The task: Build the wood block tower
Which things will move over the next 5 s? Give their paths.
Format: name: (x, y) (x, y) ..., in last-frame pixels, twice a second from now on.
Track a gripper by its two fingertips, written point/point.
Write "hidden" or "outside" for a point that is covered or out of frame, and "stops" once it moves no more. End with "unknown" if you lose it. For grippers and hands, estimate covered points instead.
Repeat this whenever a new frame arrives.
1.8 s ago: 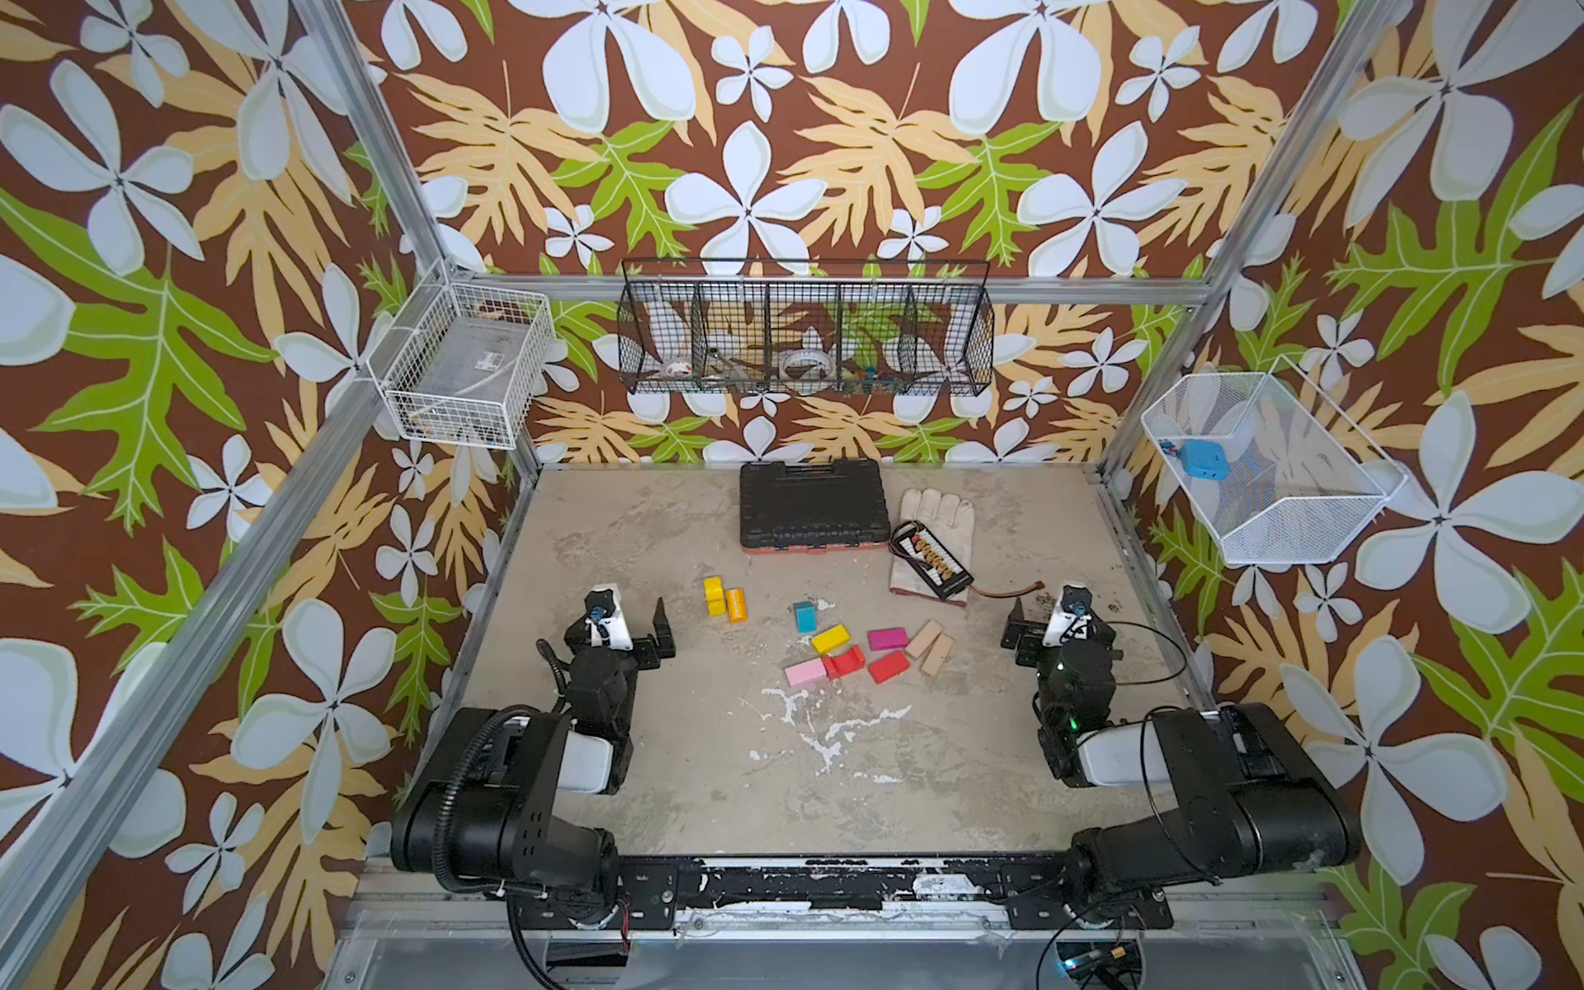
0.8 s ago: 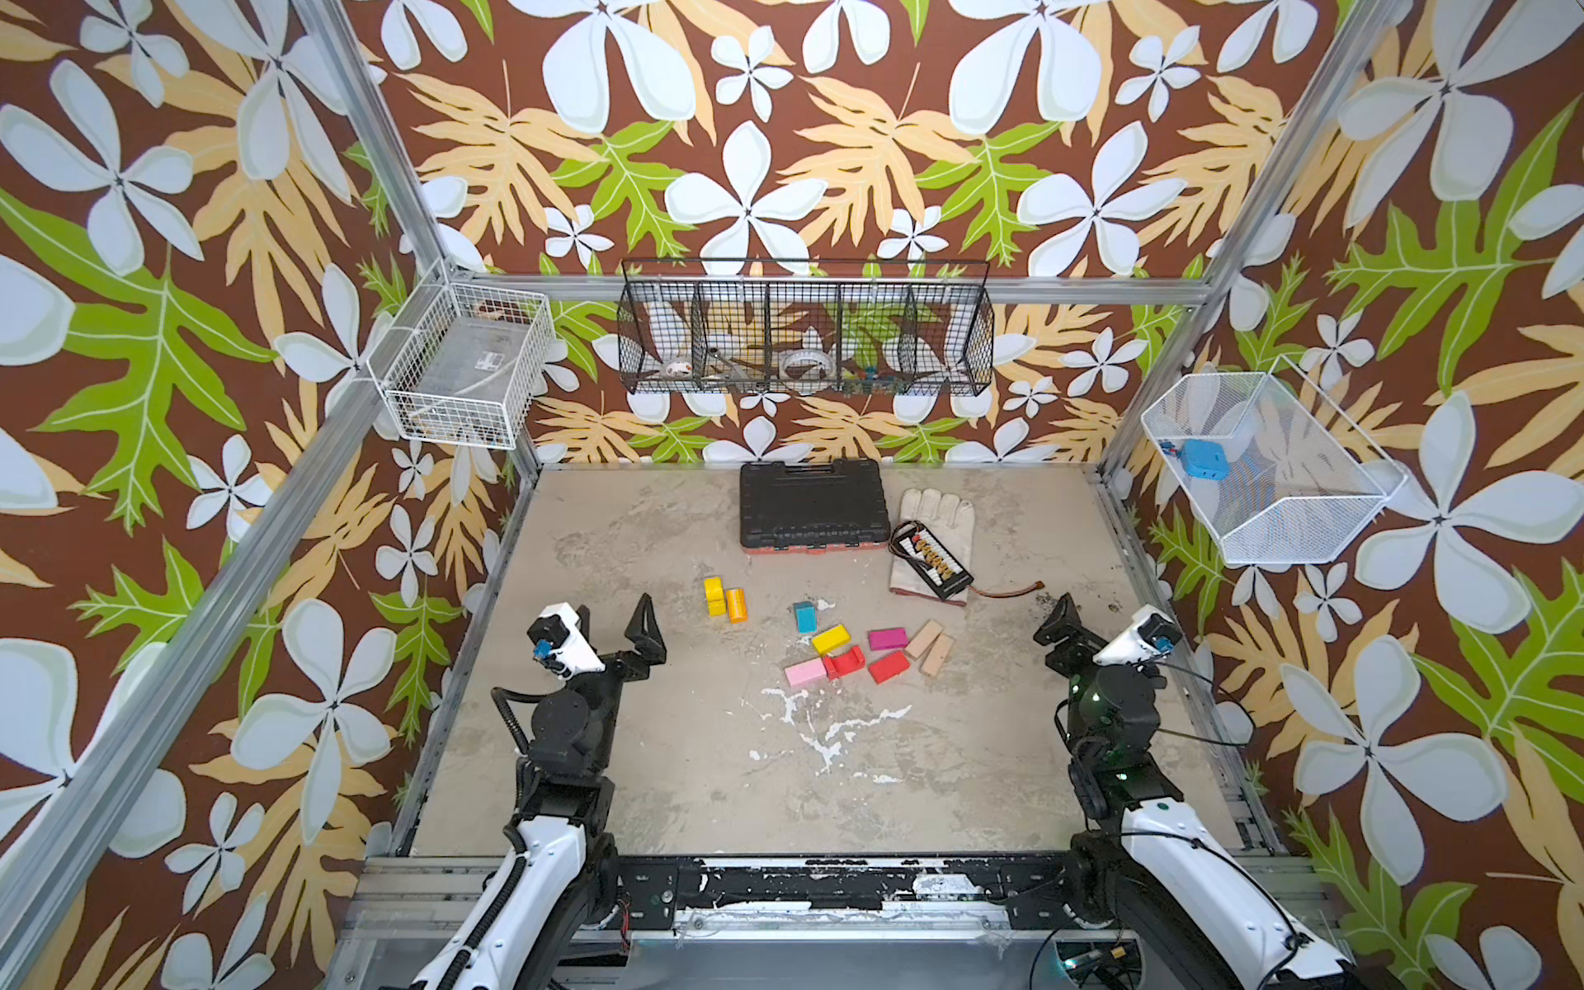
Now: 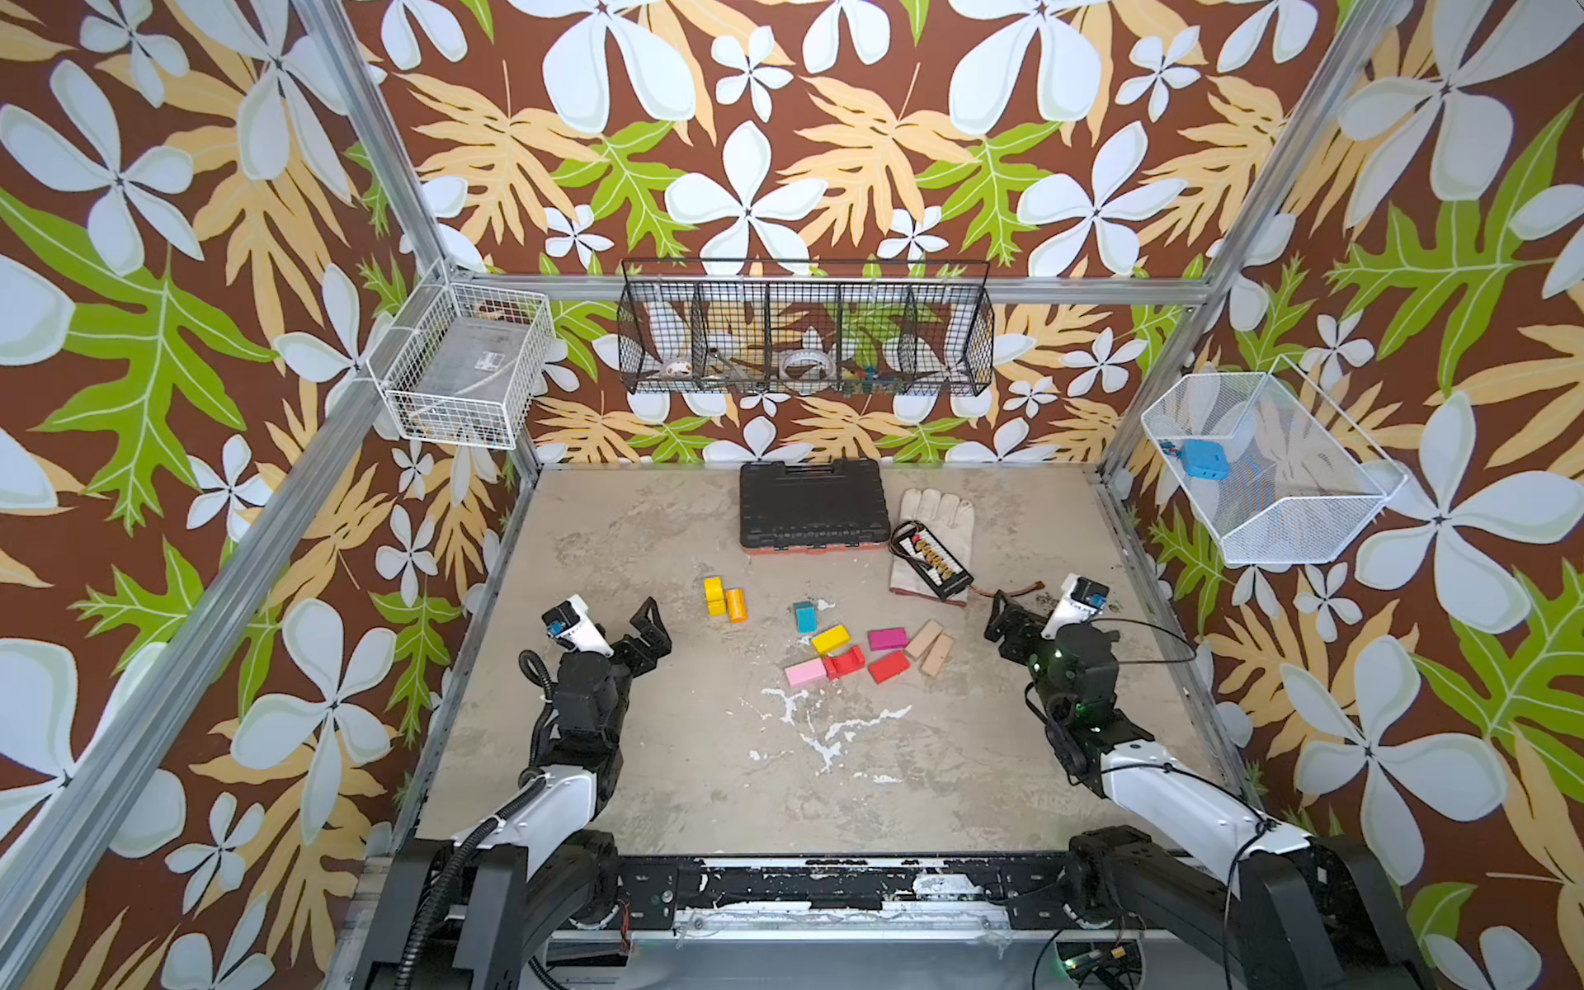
robot's right gripper: (998, 594)/(1048, 613) (944, 596)/(988, 602) (906, 600)/(953, 601) (900, 624)/(943, 624) (908, 649)/(953, 649) (901, 636)/(946, 635) (899, 666)/(942, 663) (903, 665)/(950, 662) (912, 631)/(957, 636) (917, 649)/(945, 653) (936, 673)/(959, 678)

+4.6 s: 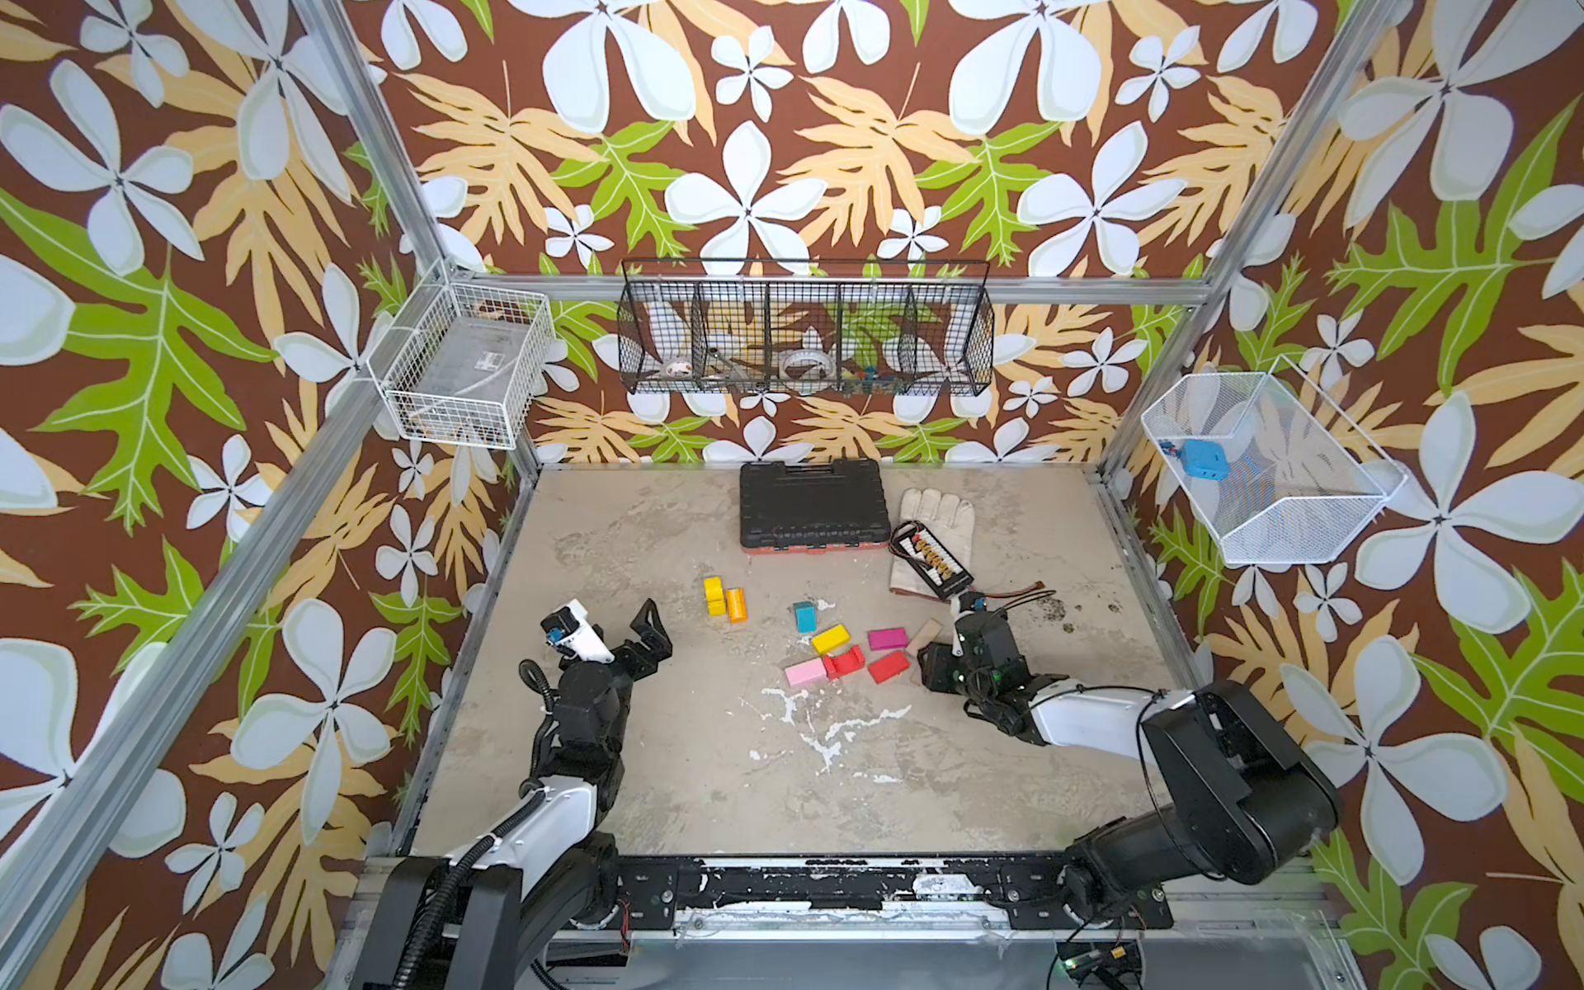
robot's right gripper: (920, 655)/(945, 659) (935, 669)/(959, 674) (929, 649)/(953, 655) (950, 670)/(969, 676) (950, 661)/(983, 671) (935, 666)/(964, 672) (927, 695)/(966, 701) (918, 680)/(970, 690) (931, 668)/(942, 670) (919, 688)/(926, 688) (924, 681)/(943, 683)

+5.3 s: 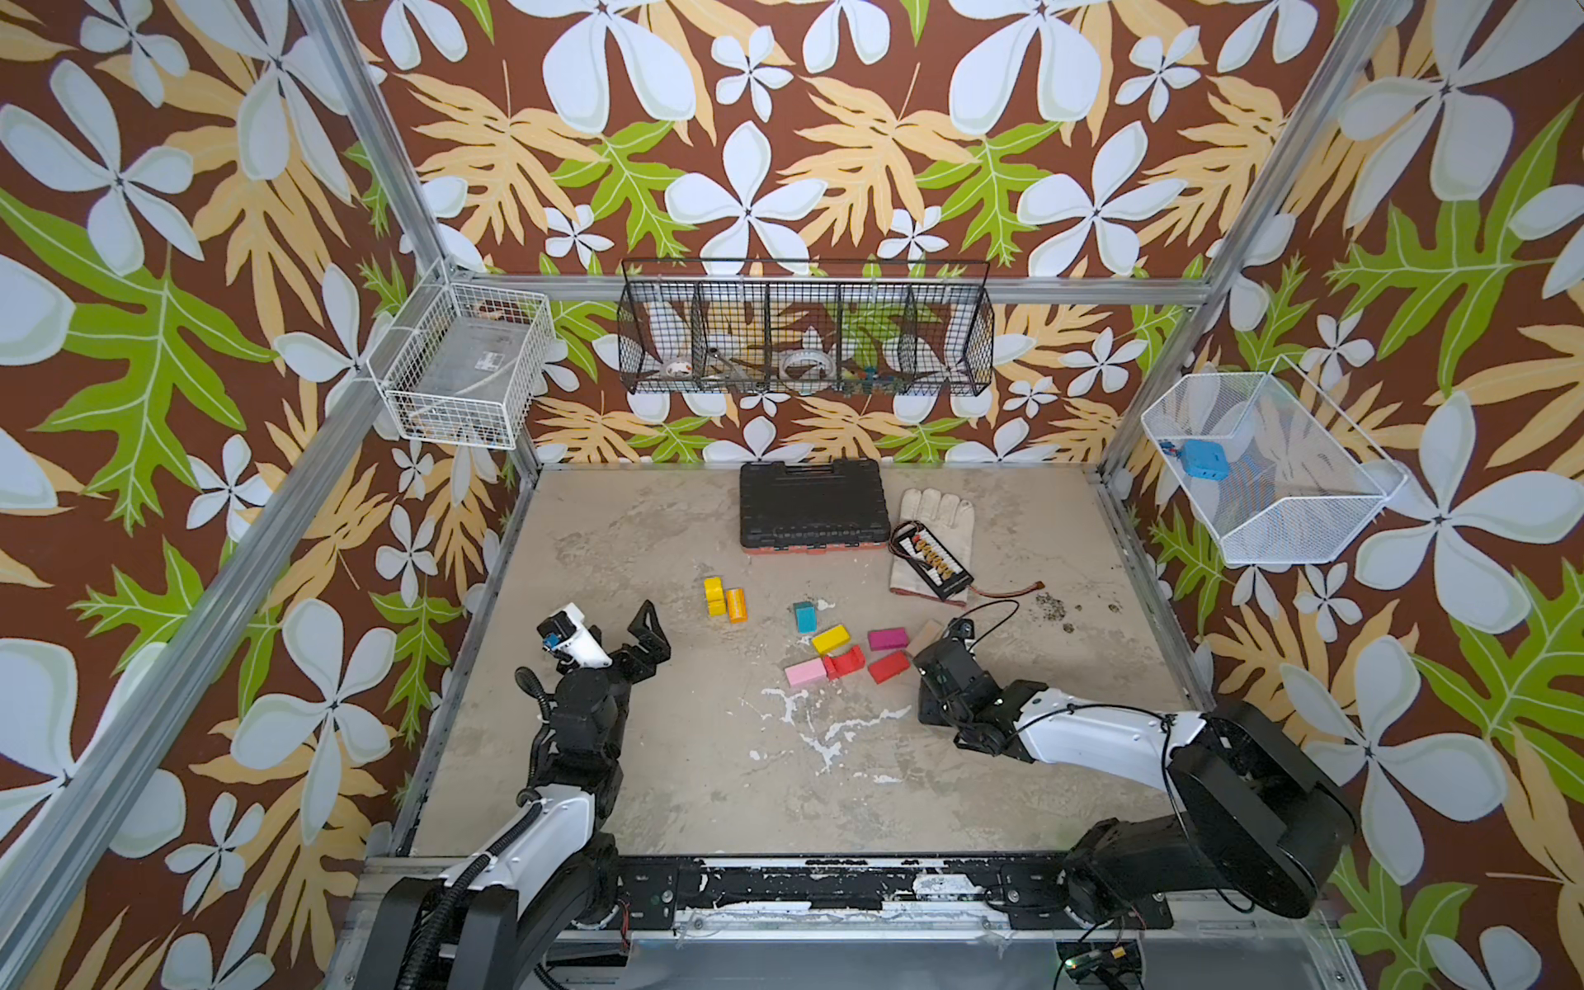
robot's right gripper: (932, 690)/(948, 692) (936, 702)/(953, 704) (929, 705)/(946, 708) (924, 712)/(942, 713) (904, 679)/(945, 682) (916, 631)/(955, 638) (913, 622)/(944, 626) (920, 632)/(955, 637) (929, 663)/(962, 667) (916, 656)/(946, 661) (899, 645)/(943, 651)

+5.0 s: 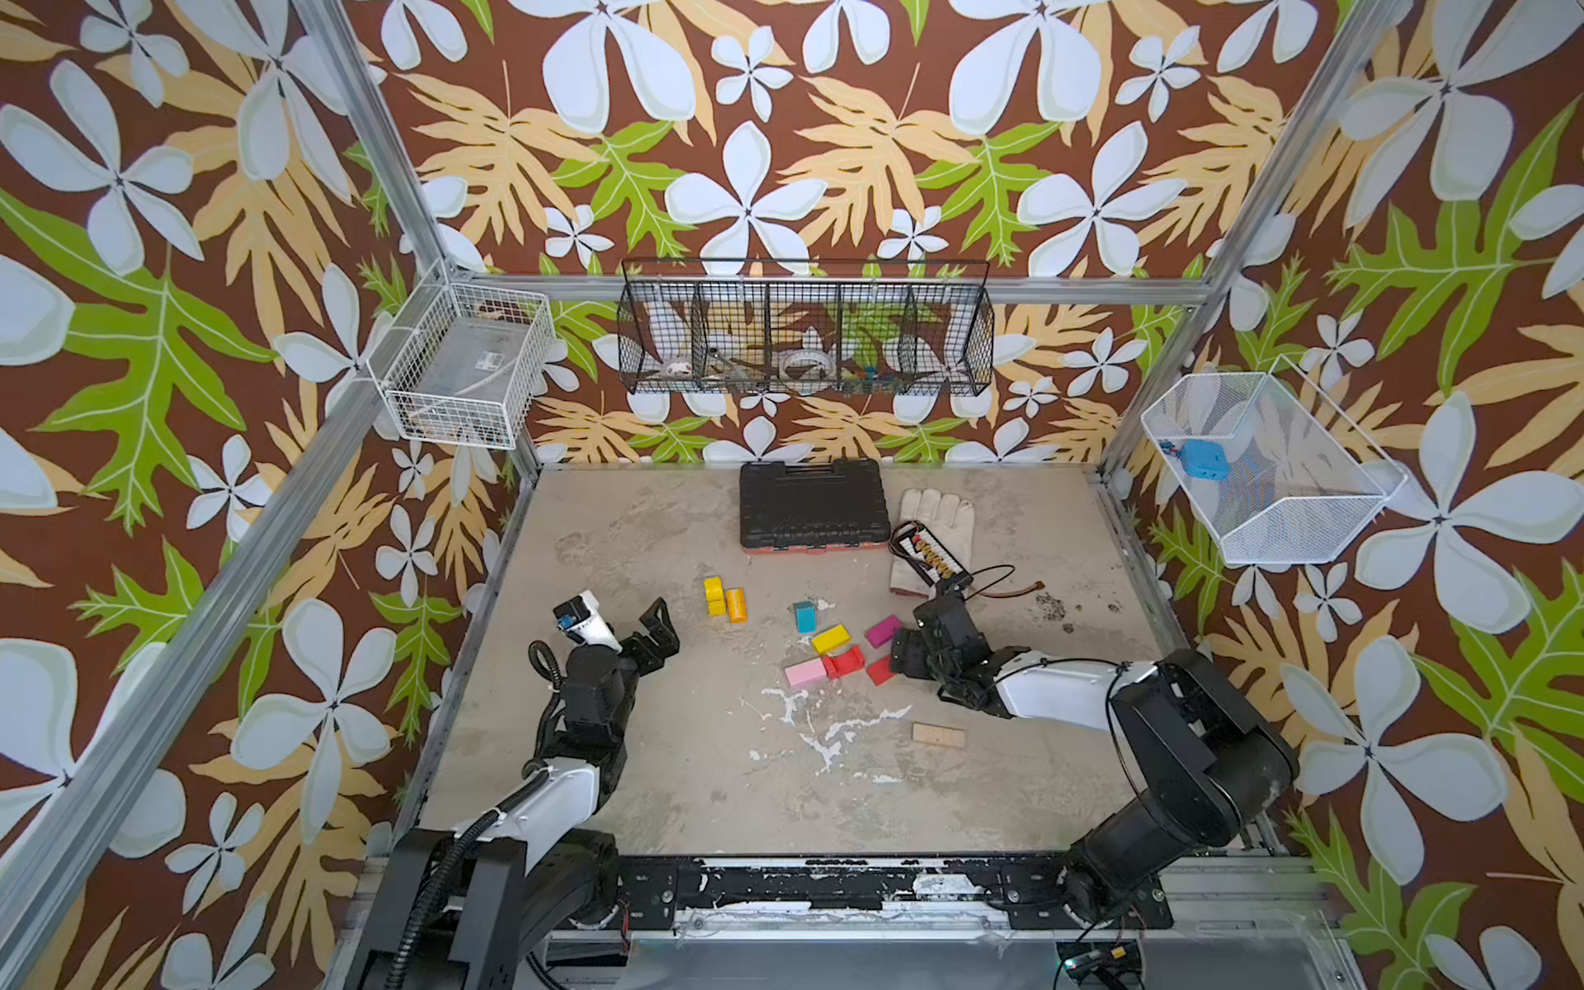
robot's left gripper: (610, 625)/(661, 601) (609, 625)/(661, 601) (609, 625)/(661, 601) (643, 620)/(695, 609) stops
robot's right gripper: (895, 644)/(946, 651) (897, 639)/(949, 643) (913, 641)/(947, 645) (927, 693)/(967, 702) (925, 712)/(964, 721) (909, 710)/(961, 720) (910, 691)/(963, 698) (894, 687)/(930, 685) (906, 700)/(931, 699) stops

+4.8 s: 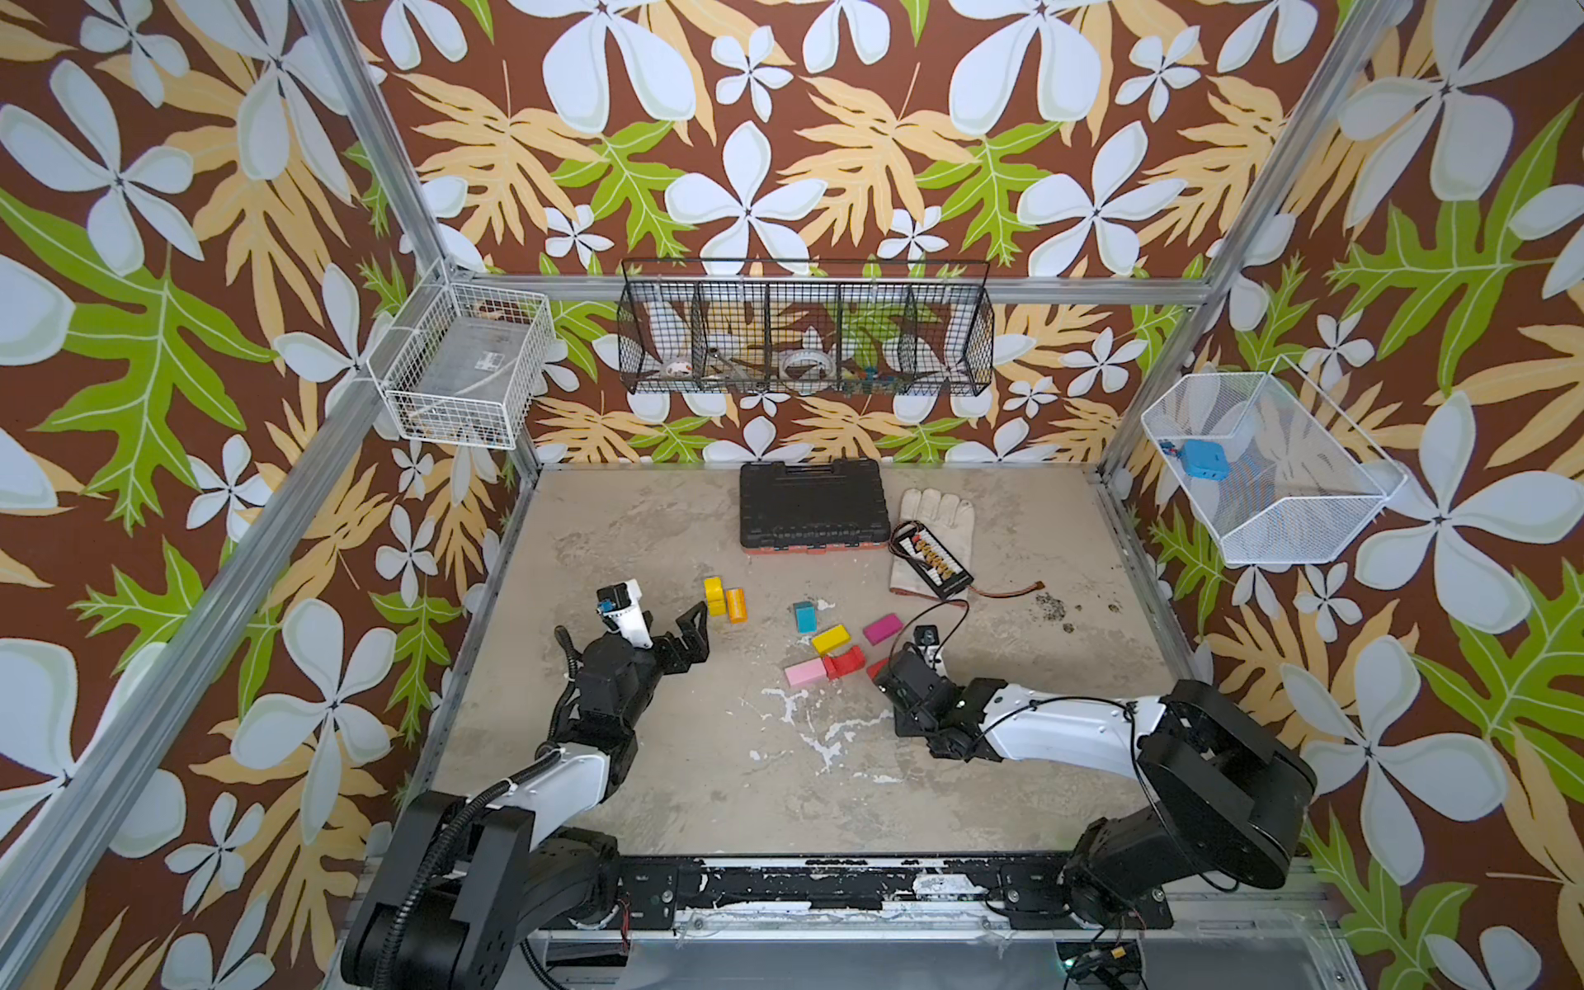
robot's right gripper: (908, 701)/(934, 701) (915, 707)/(943, 706) (909, 698)/(967, 699) (921, 733)/(983, 738) (912, 736)/(966, 741) (915, 736)/(967, 740) (911, 731)/(967, 735) (910, 726)/(964, 731) (905, 721)/(958, 726) stops

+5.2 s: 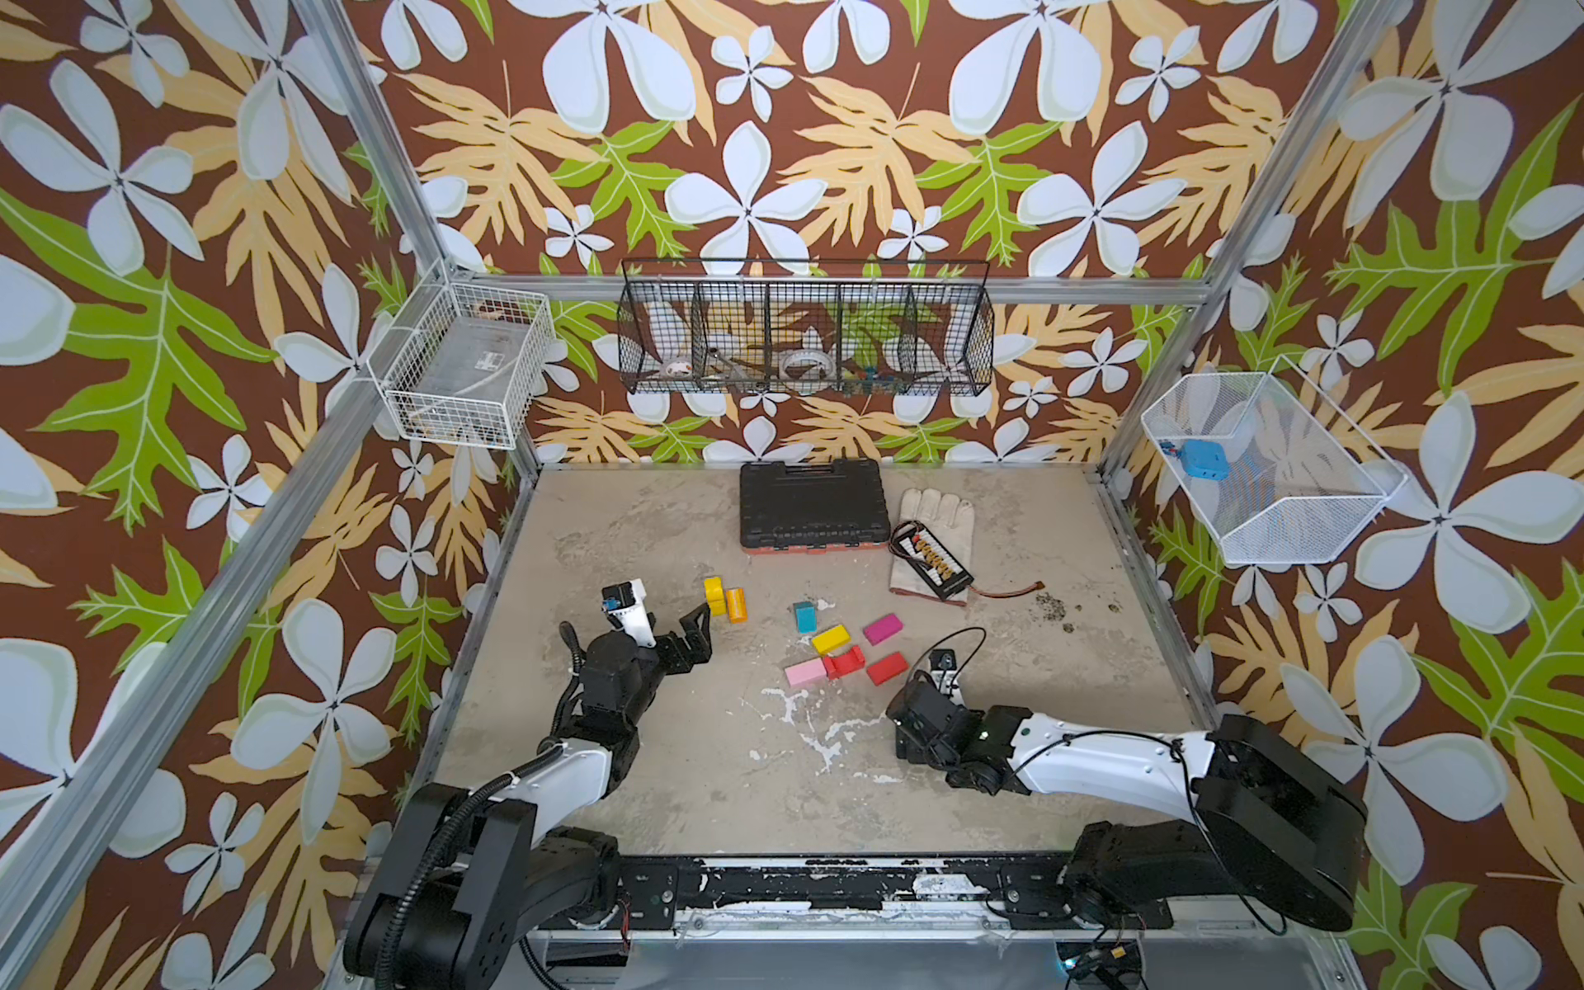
robot's left gripper: (653, 615)/(706, 607) (653, 615)/(706, 607) (653, 615)/(706, 607) (654, 615)/(706, 607) (655, 615)/(707, 607) (640, 613)/(694, 599) (630, 661)/(681, 637) (647, 655)/(696, 635) stops
robot's right gripper: (904, 724)/(955, 726) (922, 742)/(971, 742) (929, 764)/(975, 764) (929, 760)/(976, 761) (930, 757)/(977, 758) (921, 744)/(973, 746) (891, 693)/(955, 689) (867, 671)/(929, 668) (855, 653)/(902, 649) (840, 649)/(866, 645) (845, 651)/(853, 650)

